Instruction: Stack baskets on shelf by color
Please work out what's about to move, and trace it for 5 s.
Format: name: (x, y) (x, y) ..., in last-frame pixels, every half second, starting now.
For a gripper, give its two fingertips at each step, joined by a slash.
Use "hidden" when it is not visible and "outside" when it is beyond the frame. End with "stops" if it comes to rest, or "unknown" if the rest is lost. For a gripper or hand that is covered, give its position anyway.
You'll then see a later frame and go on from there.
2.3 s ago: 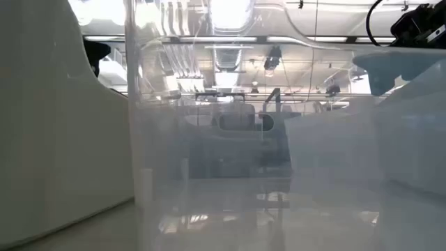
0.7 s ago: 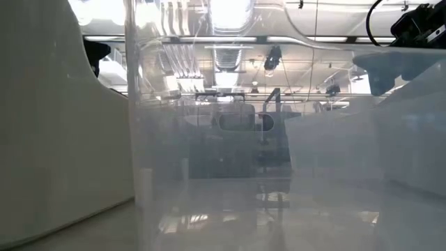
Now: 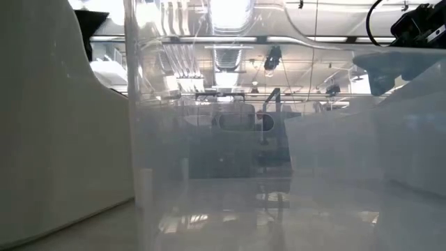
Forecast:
small clear plastic basket: (220, 141) (220, 141) (220, 141) (220, 141) (220, 141) (220, 131) (220, 114) (218, 85) (228, 106) (238, 122) (241, 126)
robot's left gripper: (117, 18)/(116, 18) outside (202, 87)/(202, 85) (200, 101)/(193, 92) (193, 121)/(184, 115) (190, 141)/(189, 141) (204, 82)/(204, 82) (209, 74)/(209, 74) (224, 101)/(224, 101) (239, 113)/(239, 113) (246, 112)/(246, 112)

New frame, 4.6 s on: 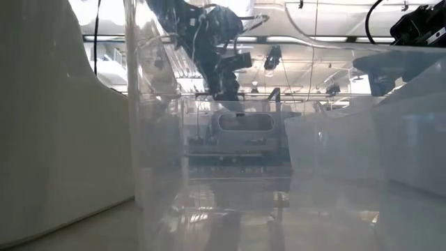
white plastic basket: (59, 125) (59, 125) (59, 125) (59, 125) (59, 125) (59, 125) (59, 125) (59, 125) (59, 125) (59, 125) (92, 105)
robot's left gripper: (243, 113)/(243, 113) (245, 115)/(245, 115) (244, 116)/(244, 116) (244, 98)/(247, 101) (204, 108)/(207, 109) (215, 116)/(216, 117) (217, 96)/(217, 96) (224, 27)/(224, 26) outside outside outside

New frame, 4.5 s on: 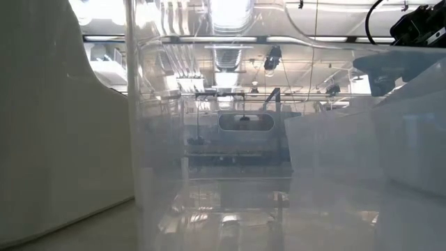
white plastic basket: (59, 125) (92, 105) (124, 84) (156, 63) (165, 72) (175, 81) (181, 96) (186, 113) (190, 125) stops
large clear basket with handle slot: (273, 143) (277, 143) (281, 144) (284, 144) stops
robot's left gripper: outside outside outside (160, 53)/(160, 53) (172, 105)/(172, 105) (184, 124)/(184, 124) (195, 112)/(195, 112) (196, 111)/(195, 114) (197, 92)/(197, 95) (171, 33)/(162, 30) (64, 65)/(50, 61)

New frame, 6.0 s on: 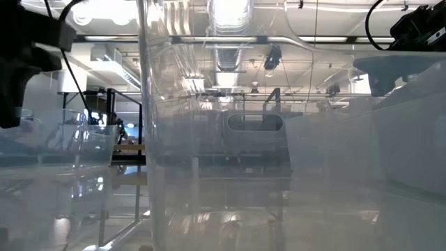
clear plastic basket: (53, 144) (49, 144) (49, 144) (52, 134) (81, 99) (134, 62) (164, 80) (158, 90) (152, 99) (147, 108) (147, 116)
robot's left gripper: (9, 123)/(8, 124) (39, 45)/(38, 45) (38, 107)/(22, 105) (44, 141)/(40, 143) (83, 68)/(83, 68) (162, 19)/(162, 19) (170, 72)/(170, 72) (156, 88)/(156, 88) (147, 96)/(147, 96) (138, 99)/(138, 99) (143, 113)/(143, 113)

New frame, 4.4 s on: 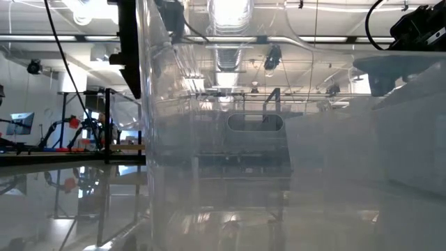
clear plastic basket: (146, 107) (147, 115) (148, 122) stops
clear plastic basket: hidden hidden hidden hidden hidden hidden hidden hidden hidden (75, 57) (204, 41)
robot's left gripper: (138, 98)/(138, 98) (143, 110)/(143, 110) (154, 111)/(152, 112) (163, 88)/(161, 90) (174, 16)/(169, 5) outside outside outside outside (36, 84)/(36, 84) (231, 42)/(231, 42)

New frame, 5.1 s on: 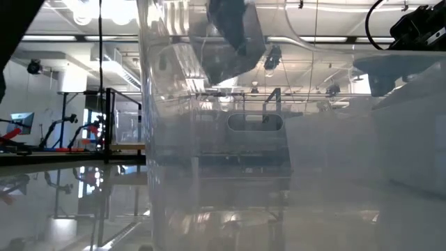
clear plastic basket: (148, 125) (148, 125) (148, 125) (146, 125) (146, 125) (146, 125) (142, 125) (138, 125) stops
clear plastic basket: (226, 42) (240, 74) (243, 93) (247, 95) (247, 95) (247, 95) (244, 99) (242, 102) (242, 104) (246, 100) (238, 100)
robot's left gripper: (243, 53)/(243, 53) (264, 73)/(264, 73) (261, 94)/(261, 94) (262, 95)/(264, 94) (251, 81)/(254, 79) (246, 92)/(246, 92) (237, 97)/(237, 97) (238, 96)/(239, 96) (240, 92)/(242, 91) (244, 88)/(244, 88) (233, 87)/(233, 87)

